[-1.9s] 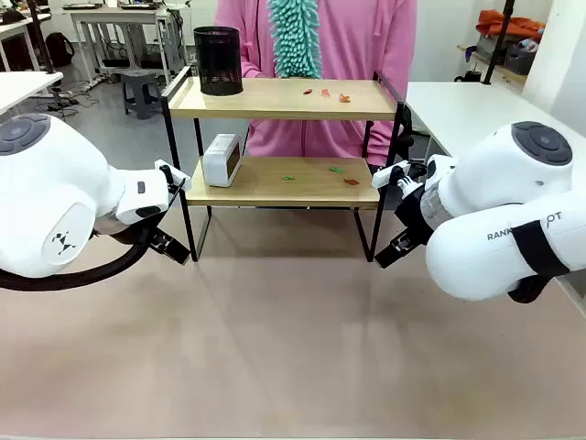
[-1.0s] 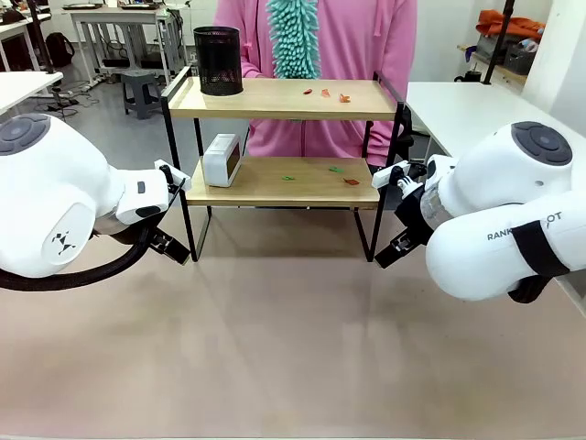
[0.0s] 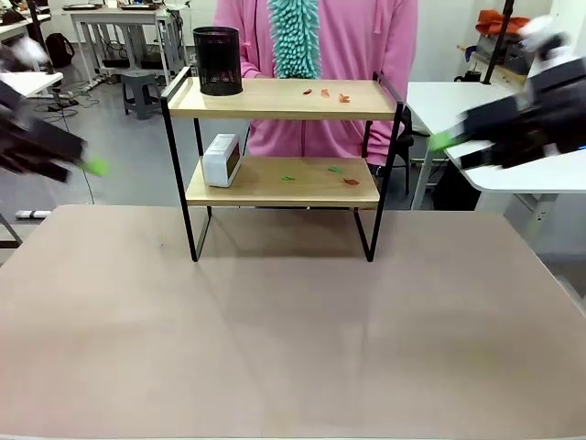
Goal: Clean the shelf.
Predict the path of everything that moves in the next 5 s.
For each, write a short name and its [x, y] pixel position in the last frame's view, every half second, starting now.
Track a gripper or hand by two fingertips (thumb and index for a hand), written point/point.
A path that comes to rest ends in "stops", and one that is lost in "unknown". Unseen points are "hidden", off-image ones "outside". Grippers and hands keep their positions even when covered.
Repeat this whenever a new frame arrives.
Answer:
turquoise microfiber duster: [294, 27] [280, 26] [234, 18] [128, 82] [119, 99] [114, 100] [109, 98] stops
hand on the left: outside [279, 66]/[291, 77] [251, 62]/[241, 70] [180, 49]/[169, 62] [169, 61]/[160, 76] [165, 62]/[157, 77] [163, 62]/[155, 76] [163, 62]/[155, 77] [162, 62]/[155, 77] [162, 62]/[155, 77] [159, 66]/[158, 80]
robot's left gripper: [91, 161]/[60, 171] outside outside outside outside [33, 65]/[45, 115] [85, 84]/[92, 131] [82, 84]/[93, 133] [91, 100]/[96, 122] [98, 103]/[102, 122] [98, 110]/[100, 116]
robot's right gripper: [475, 156]/[456, 127] outside outside outside stops

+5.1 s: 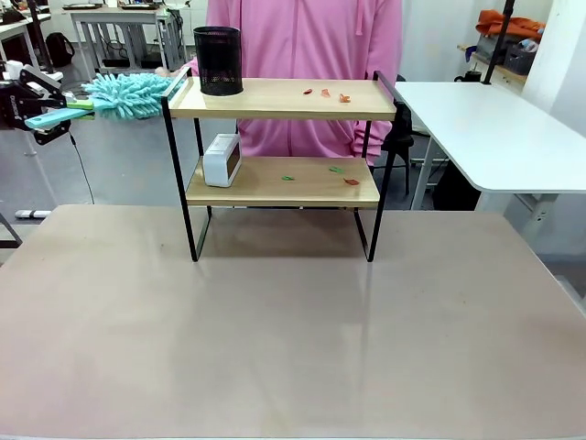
turquoise microfiber duster: [108, 100] [95, 101] [50, 156] [45, 163] [44, 165] [42, 158] [33, 125] [37, 92] [60, 59] [90, 35] [150, 52]
black mesh pen holder: [219, 61] [219, 61] [219, 61] [219, 61] [221, 61] [232, 58] [280, 48] [308, 44] [308, 51] [310, 56] [320, 51]
hand on the left: [157, 71]/[161, 82] outside outside outside outside [257, 61]/[195, 31] [288, 41]/[263, 27] [307, 32]/[305, 29] [307, 39]/[307, 37] [309, 43]/[312, 42] [319, 39]/[323, 38]
robot's left gripper: [99, 110]/[100, 116] [82, 116]/[83, 122] [21, 188]/[19, 192] [13, 205]/[11, 208] [17, 205]/[14, 208] [16, 205]/[14, 208] [16, 203]/[13, 206] [3, 85]/outside [61, 49]/[56, 52] [52, 47]/[47, 49] [151, 53]/[145, 55]

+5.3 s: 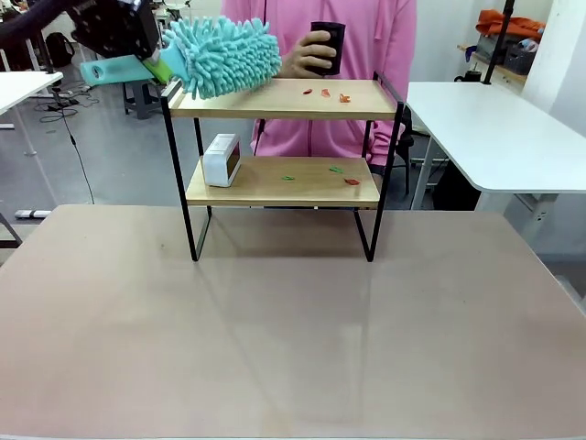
turquoise microfiber duster: [186, 62] [190, 74] [215, 81] [233, 89] [247, 97] [233, 93] [115, 20] [65, 40] [38, 89] [10, 137] [5, 148]
black mesh pen holder: [326, 49] [332, 42] [333, 49] [334, 51] [335, 52] [336, 54] [335, 57] [305, 58] [266, 59] [228, 59] [221, 60]
thin red scrap: [308, 92] [308, 92] [308, 92] hidden hidden [353, 288] stops
small pink scrap: [325, 93] [325, 93] [325, 93] hidden [348, 271] [350, 268] stops
crumpled salmon scrap: [344, 98] [344, 98] [344, 98] [360, 121] hidden [336, 290] stops
hand on the left: [325, 36]/[330, 36] [331, 29]/[335, 28] [332, 37]/[338, 38] [333, 39]/[339, 39] [334, 40]/[339, 41] [335, 43]/[340, 43] [334, 45]/[340, 47] [312, 50]/[301, 45] [284, 56]/[252, 41] [256, 61]/[203, 37] [253, 120]/[206, 116]
robot's left gripper: [170, 81]/[165, 82] [174, 93]/[168, 94] [201, 101]/[196, 101] [219, 105]/[215, 106] [193, 113]/[193, 114] [161, 104]/[162, 106] [68, 21]/[70, 26] outside outside outside outside

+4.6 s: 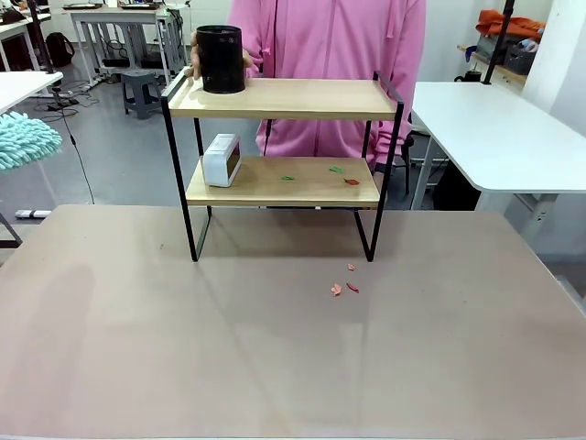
turquoise microfiber duster: [5, 147] [6, 148] [6, 148] [11, 123] [36, 176] [81, 197] [130, 182] [143, 184] [175, 181] [200, 180] [227, 185]
white digital clock: [222, 160] [223, 160] [259, 112] [287, 26] [286, 28] [291, 29] [312, 25] [332, 20] [335, 21] [337, 20] [339, 16]
hand on the left: [250, 62]/[193, 37] [254, 134]/[210, 136] [266, 108]/[237, 126] [286, 41]/[304, 42] [285, 43]/[303, 44] [290, 44]/[308, 46] [311, 41]/[329, 41] [330, 36]/[348, 34] [332, 36]/[350, 36] [335, 35]/[352, 36] [335, 25]/[354, 31]
hand on the right: [373, 193]/[375, 205] [371, 193]/[374, 205] outside outside outside outside outside [385, 203]/[391, 214] [385, 203]/[391, 214] stops
robot's left gripper: outside outside outside outside outside outside [115, 199]/[112, 202] [114, 203]/[111, 206] [164, 209]/[159, 211] [193, 209]/[188, 210] [215, 214]/[209, 215]

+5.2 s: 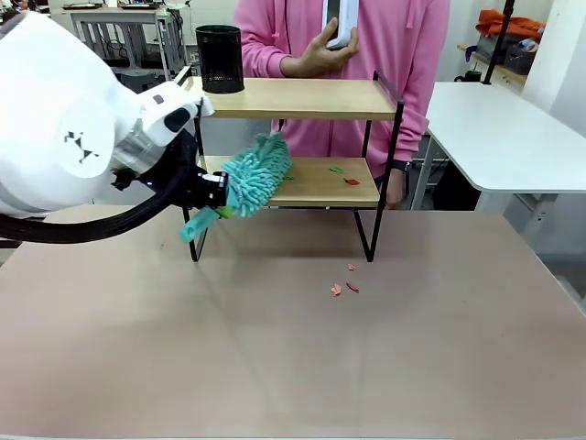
turquoise microfiber duster: [240, 185] [271, 188] [298, 192] [304, 202] [277, 201] [224, 200] [165, 211] [50, 77] [3, 48] [4, 107] [5, 114]
white digital clock: [340, 15] [340, 14] [341, 14] [340, 16] [340, 17] [341, 19] [341, 19] [344, 21] [345, 23] [345, 23] [334, 33]
green scrap: [287, 178] hidden hidden hidden hidden [357, 272] stops
green scrap: [336, 169] [343, 171] [355, 183] [383, 229] [395, 247] stops
dark red scrap: [352, 181] [352, 181] [353, 190] [360, 233] [363, 250] stops
hand on the left: [335, 19]/[354, 28] [335, 18]/[354, 28] [334, 18]/[353, 29] [332, 20]/[351, 31] [331, 22]/[350, 33] [331, 25]/[350, 36] [331, 27]/[349, 38] [333, 28]/[352, 40] [334, 29]/[353, 40] [334, 29]/[353, 40] [323, 38]/[338, 51]
robot's left gripper: [229, 215]/[224, 215] [269, 221]/[264, 220] [288, 222]/[283, 221] [296, 232]/[291, 231] [244, 223]/[240, 222] [212, 219]/[208, 218] [78, 227]/[82, 227] outside outside outside outside

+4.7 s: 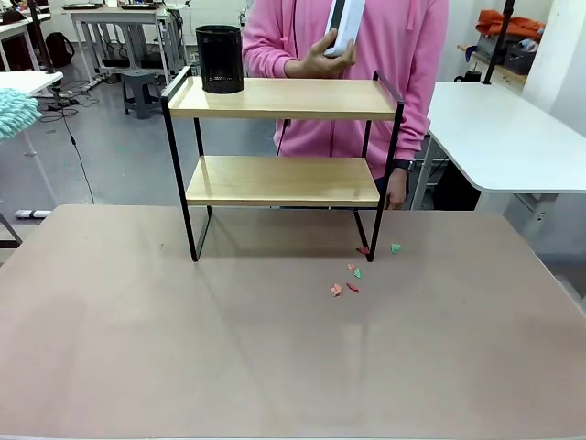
turquoise microfiber duster: [5, 116] [5, 113] [5, 113] hidden hidden [53, 56] [127, 148] [153, 205] [195, 272] [190, 270] [189, 267]
white digital clock: [345, 23] [327, 39] [249, 135] [234, 152] [225, 162] stops
hand on the left: [334, 29]/[353, 40] [315, 43]/[329, 59] [259, 112]/[224, 124] [255, 130]/[215, 134] [255, 153]/[228, 158] [261, 170]/[255, 184] outside outside [270, 168]/[265, 182] outside outside
robot's left gripper: outside outside outside outside outside outside outside/[5, 210] [11, 224]/[20, 234] [48, 282]/[55, 291] [71, 274]/[76, 283] [89, 276]/[93, 284]
robot's right gripper: outside outside outside outside [548, 132]/[583, 73] [515, 143]/[541, 89] [422, 184]/[433, 139] [411, 198]/[422, 153] [359, 237]/[366, 192] [350, 259]/[360, 206] [346, 282]/[354, 229]

